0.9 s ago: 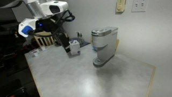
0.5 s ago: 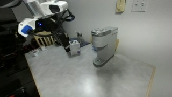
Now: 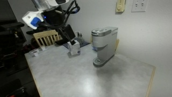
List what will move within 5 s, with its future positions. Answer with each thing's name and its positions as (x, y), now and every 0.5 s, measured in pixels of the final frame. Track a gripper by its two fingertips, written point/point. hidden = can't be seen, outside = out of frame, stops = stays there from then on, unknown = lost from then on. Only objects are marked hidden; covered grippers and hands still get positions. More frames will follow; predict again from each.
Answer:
gripper: (73, 44)/(65, 39) (82, 32)/(72, 30) (83, 32)/(73, 30) (90, 27)/(78, 26) (97, 27)/(84, 25) (99, 28)/(87, 27) (99, 27)/(87, 26) (102, 25)/(95, 25) (102, 26)/(102, 26) (100, 27)/(100, 27) (97, 26)/(97, 26)

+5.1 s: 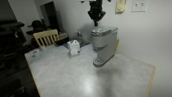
gripper: (97, 27)/(96, 27) (96, 28)/(96, 28) (97, 29)/(97, 29) (99, 30)/(99, 30) (99, 31)/(99, 31) (99, 31)/(99, 31) (99, 31)/(99, 31) (99, 31)/(99, 31) (99, 31)/(99, 31) (101, 27)/(101, 27) (102, 23)/(102, 23)

